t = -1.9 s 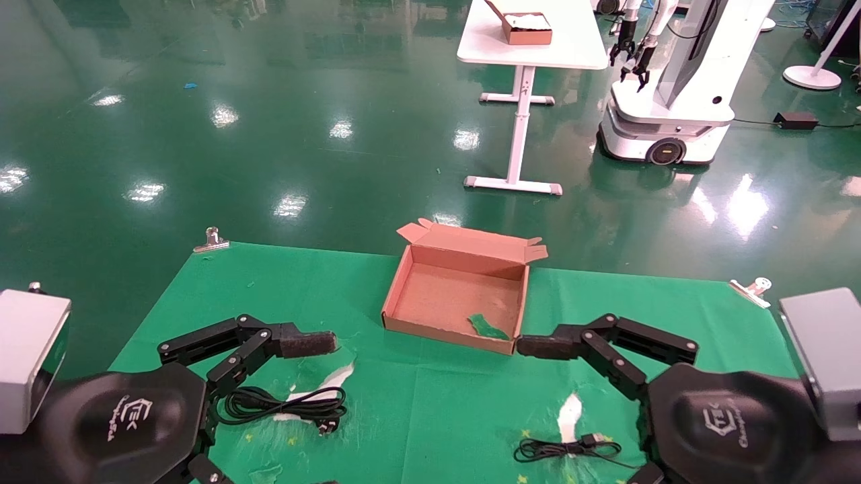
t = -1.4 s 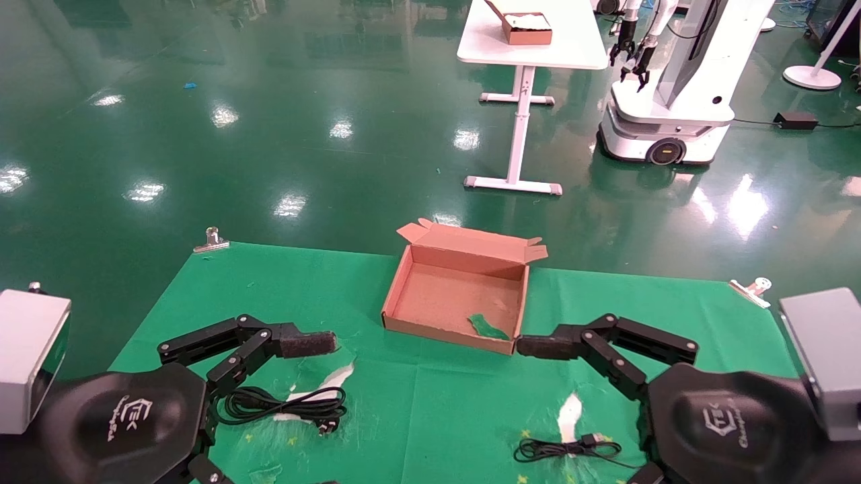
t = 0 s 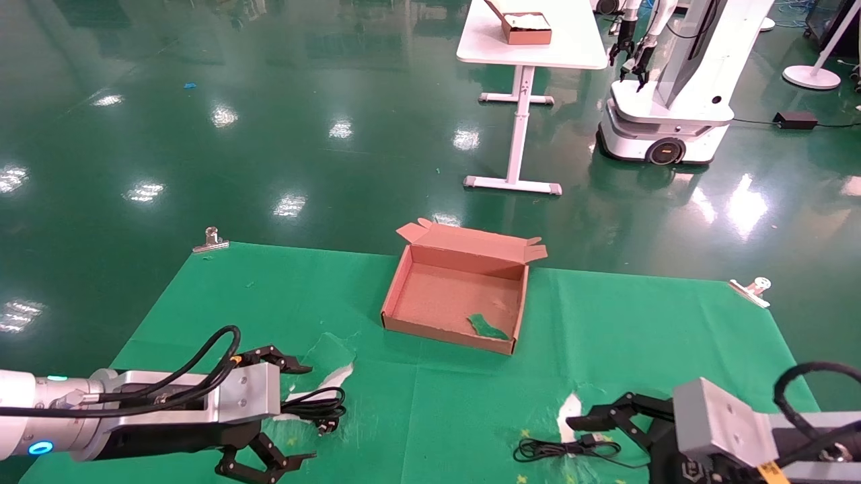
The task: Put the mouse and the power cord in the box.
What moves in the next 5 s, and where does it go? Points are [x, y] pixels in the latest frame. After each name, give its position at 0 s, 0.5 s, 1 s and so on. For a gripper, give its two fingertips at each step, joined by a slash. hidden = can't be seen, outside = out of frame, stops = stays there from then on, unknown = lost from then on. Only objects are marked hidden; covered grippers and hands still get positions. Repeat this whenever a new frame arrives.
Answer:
black coiled power cord: [282, 407] [282, 407] [282, 407] [282, 405] [282, 405] [282, 405] [282, 405] [282, 401] [282, 393] [281, 384] [282, 370]
robot's left gripper: [298, 448]/[300, 384] [279, 430]/[280, 374] [283, 418]/[282, 366] [283, 411]/[282, 361] [282, 408]/[281, 358] [282, 408]/[281, 358] [282, 408]/[281, 358] [283, 406]/[282, 360] [284, 397]/[283, 368] [285, 388]/[285, 377] [285, 378]/[285, 372]
robot's right gripper: outside/[575, 427] outside/[576, 422] outside/[585, 423] outside/[597, 446] outside/[616, 431] [592, 482]/[590, 424] [582, 460]/[579, 406] [582, 455]/[580, 407] [578, 449]/[577, 418] [576, 439]/[575, 428] [576, 433]/[575, 426]

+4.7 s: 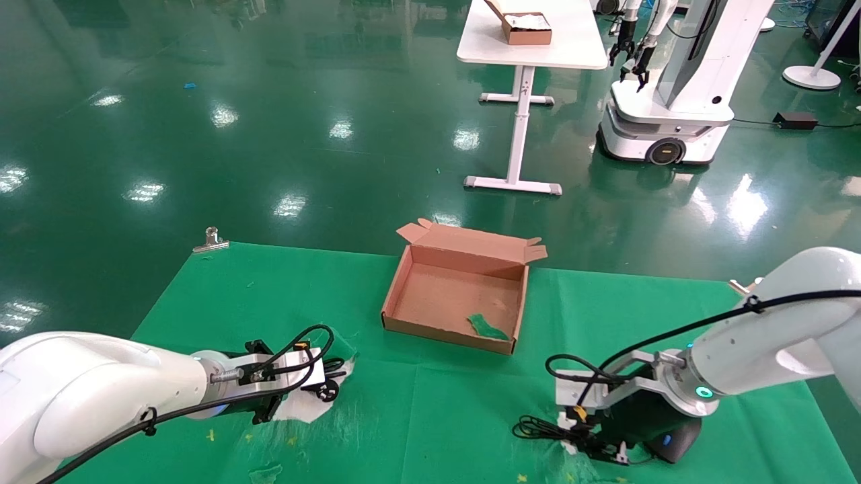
black coiled power cord: [281, 380] [282, 363] [377, 296] [482, 265] [465, 266] [459, 287] [452, 308] stops
black wired mouse: [644, 437] [644, 437] [657, 383] [652, 333] [623, 328] [569, 305] [515, 283] [488, 286] [467, 296] [455, 301] [456, 305]
robot's left gripper: [285, 386]/[285, 379] [290, 365]/[290, 358] [385, 304]/[384, 297] [466, 272]/[466, 265] [462, 267]/[463, 261] [408, 257]/[406, 241] [317, 237]/[302, 205] [314, 242]/[293, 198] stops
robot's right gripper: [575, 438]/[575, 430] [579, 417]/[579, 410] [620, 342]/[620, 334] [654, 287]/[655, 280] [642, 273]/[643, 265] [593, 233]/[593, 225] [524, 228]/[524, 221] [450, 230]/[450, 223] [450, 239]/[451, 232] [476, 259]/[477, 252] [472, 264]/[474, 246]

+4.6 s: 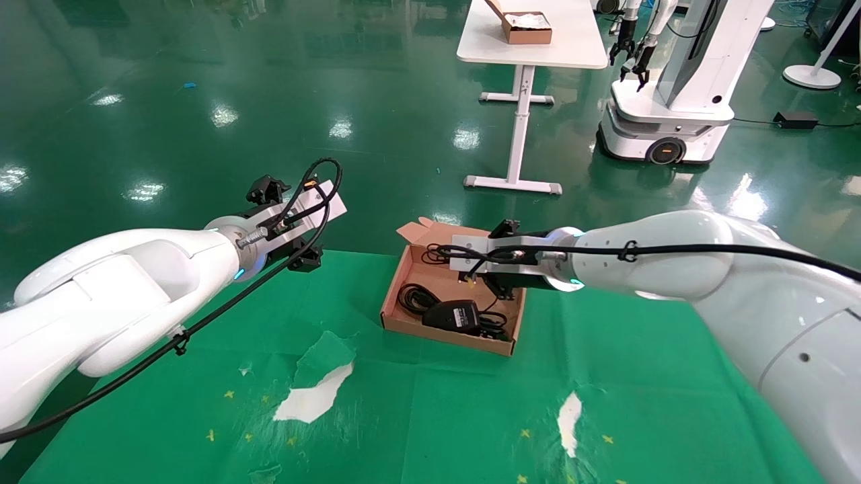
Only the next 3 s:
robot's left gripper: [314, 243]/[292, 198] [314, 243]/[292, 198] [314, 243]/[292, 198] [314, 243]/[292, 198] [308, 301]/[284, 260] [329, 391]/[304, 350] [364, 441]/[342, 391]
robot's right gripper: [476, 260]/[477, 251] [470, 270]/[473, 249] [452, 319]/[465, 279] [445, 344]/[468, 294] [464, 364]/[487, 301] [511, 436]/[523, 333] [525, 463]/[532, 347]

